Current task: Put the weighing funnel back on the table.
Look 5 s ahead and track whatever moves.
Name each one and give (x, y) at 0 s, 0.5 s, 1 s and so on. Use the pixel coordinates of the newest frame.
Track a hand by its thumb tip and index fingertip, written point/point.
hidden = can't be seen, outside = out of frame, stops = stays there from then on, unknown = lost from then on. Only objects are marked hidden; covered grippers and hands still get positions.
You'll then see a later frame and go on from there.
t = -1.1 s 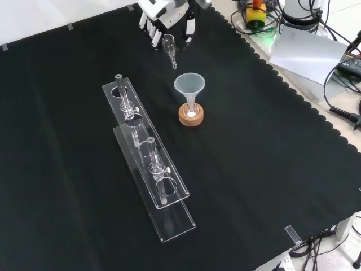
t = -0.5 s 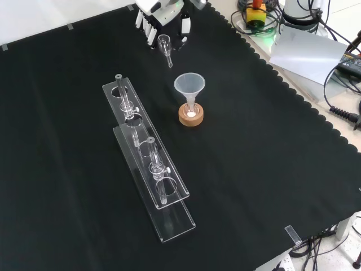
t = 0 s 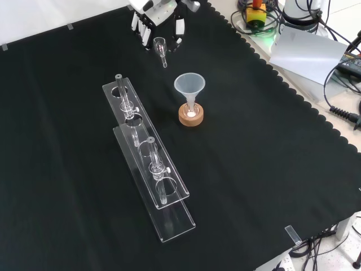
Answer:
clear glass weighing funnel: (161, 50) (157, 55) (153, 62) (149, 70) (146, 77) (147, 83) (148, 89) (147, 95) (145, 96) (147, 100) (147, 101)
five-fingered robot hand: (171, 50)/(148, 49) (168, 55)/(145, 54) (164, 61)/(141, 60) (159, 69)/(137, 68) (156, 76)/(134, 75) (157, 82)/(135, 81) (157, 88)/(136, 88) (156, 94)/(135, 94) (155, 95)/(134, 94) (157, 99)/(137, 98) (158, 99)/(134, 98)

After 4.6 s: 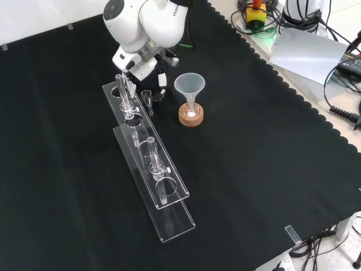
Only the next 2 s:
five-fingered robot hand: (157, 99)/(137, 99) (158, 99)/(133, 98) (159, 98)/(129, 97) (163, 90)/(127, 87) (166, 78)/(125, 76)

